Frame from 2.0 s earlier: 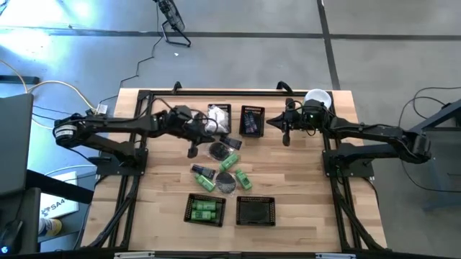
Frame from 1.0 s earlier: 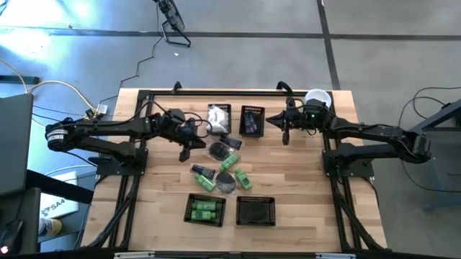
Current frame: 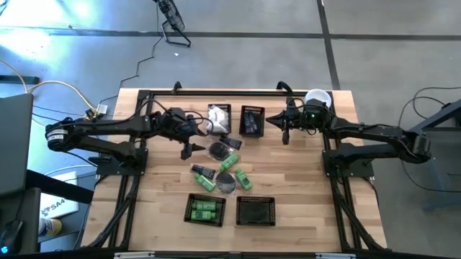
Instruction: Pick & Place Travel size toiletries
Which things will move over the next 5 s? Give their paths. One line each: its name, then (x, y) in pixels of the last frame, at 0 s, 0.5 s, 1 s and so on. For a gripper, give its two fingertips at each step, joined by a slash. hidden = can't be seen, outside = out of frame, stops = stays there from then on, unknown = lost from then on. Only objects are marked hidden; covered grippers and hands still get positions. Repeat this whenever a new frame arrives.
dark navy tube: (204, 171) (204, 171) (204, 171) (204, 172) (203, 172) (203, 171) (205, 170) (207, 168) (207, 168) (207, 167) (209, 157)
robot's left gripper: (206, 135)/(206, 147) (203, 150)/(201, 163) (197, 159)/(195, 171) (196, 161)/(193, 173) (197, 162)/(195, 173) (197, 164)/(195, 171) (197, 164)/(195, 170) (199, 163)/(198, 169) (200, 163)/(198, 169) (200, 162)/(199, 167) (199, 158)/(198, 163)

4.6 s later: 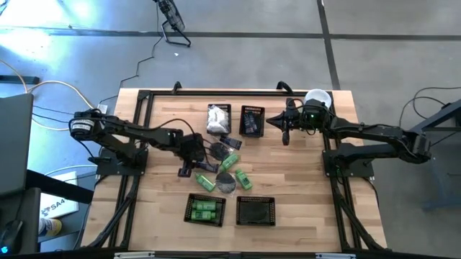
dark navy tube: (207, 166) (210, 155) (213, 144) (217, 138) (222, 132) (224, 128) stops
robot's left gripper: (200, 161)/(199, 167) (200, 157)/(198, 162) (206, 138)/(206, 143) (215, 126)/(215, 131) stops
robot's right gripper: (266, 121)/(266, 121) (266, 121)/(266, 121) (265, 117)/(265, 117) (256, 121)/(257, 117) (243, 131)/(243, 121) (235, 131)/(235, 122) (234, 133)/(234, 124) (234, 128)/(234, 124) stops

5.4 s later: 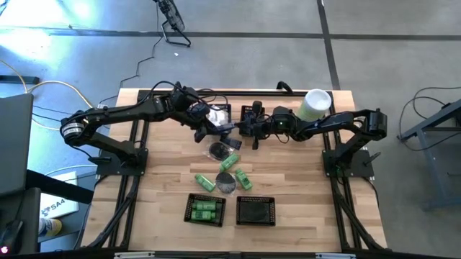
dark navy tube: (225, 127) (225, 123) (236, 119) (250, 120) (255, 121) (257, 120) (256, 118) (253, 118) (251, 119) (252, 121) (252, 122)
robot's left gripper: (216, 126)/(217, 131) (217, 120)/(219, 129) (213, 103)/(216, 111) (212, 99)/(216, 108) (213, 104)/(214, 108) (216, 106)/(216, 107) (209, 110)/(209, 110) (199, 113)/(199, 113) stops
robot's right gripper: (235, 126)/(235, 126) (236, 122)/(236, 122) (249, 117)/(249, 117) (264, 122)/(264, 122) (266, 125)/(266, 124) (267, 124)/(267, 124) (265, 121)/(265, 121) (260, 123)/(260, 123) (259, 124)/(259, 124) (255, 127)/(261, 123) (250, 123)/(251, 119)

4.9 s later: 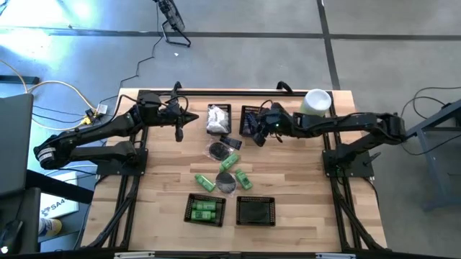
robot's right gripper: (252, 124)/(254, 120) (250, 113)/(250, 113) (252, 111)/(252, 111) (253, 104)/(253, 104) (253, 104)/(253, 104) (253, 102)/(253, 102) (248, 111)/(248, 110) (245, 119)/(245, 119) (247, 124)/(247, 124) (248, 118)/(248, 118) (244, 116)/(244, 116)

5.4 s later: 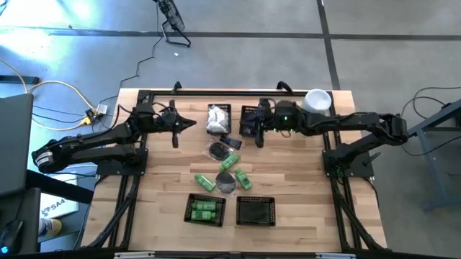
robot's right gripper: (240, 123)/(240, 123) (239, 138)/(239, 138) (245, 157)/(245, 157) (241, 160)/(241, 160) (238, 168)/(238, 168) (237, 170)/(239, 167) (235, 171)/(241, 166) (235, 172)/(241, 166) (237, 171)/(240, 168) (237, 169)/(239, 167) (239, 159)/(239, 159)

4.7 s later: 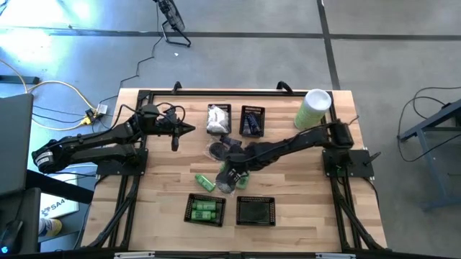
robot's right gripper: (236, 164)/(239, 162) (240, 162)/(240, 162) (242, 163)/(242, 163) (242, 166)/(242, 166) (250, 164)/(250, 164) (254, 169)/(254, 169) (256, 166)/(256, 166) (251, 166)/(250, 165) (253, 176)/(246, 164) (250, 183)/(243, 173) (249, 184)/(241, 174)

